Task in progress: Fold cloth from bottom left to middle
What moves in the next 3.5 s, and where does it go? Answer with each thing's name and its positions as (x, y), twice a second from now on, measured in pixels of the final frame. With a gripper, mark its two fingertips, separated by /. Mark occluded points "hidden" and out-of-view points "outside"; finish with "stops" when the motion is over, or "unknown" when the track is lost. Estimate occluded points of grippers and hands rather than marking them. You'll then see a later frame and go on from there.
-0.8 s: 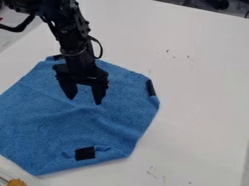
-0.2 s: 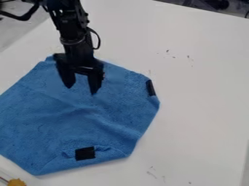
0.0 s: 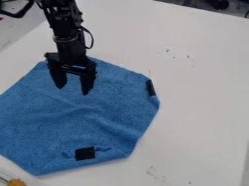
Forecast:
blue cloth: (73, 113) (73, 113) (73, 113) (73, 113) (71, 113) (74, 111) (83, 110) (91, 108)
black robot gripper: (60, 89)/(85, 95) (13, 101)/(39, 106) (4, 113)/(13, 119) (0, 120)/(1, 124) (0, 120)/(0, 122) (13, 112)/(14, 113) (34, 101)/(37, 102) (56, 90)/(61, 90)

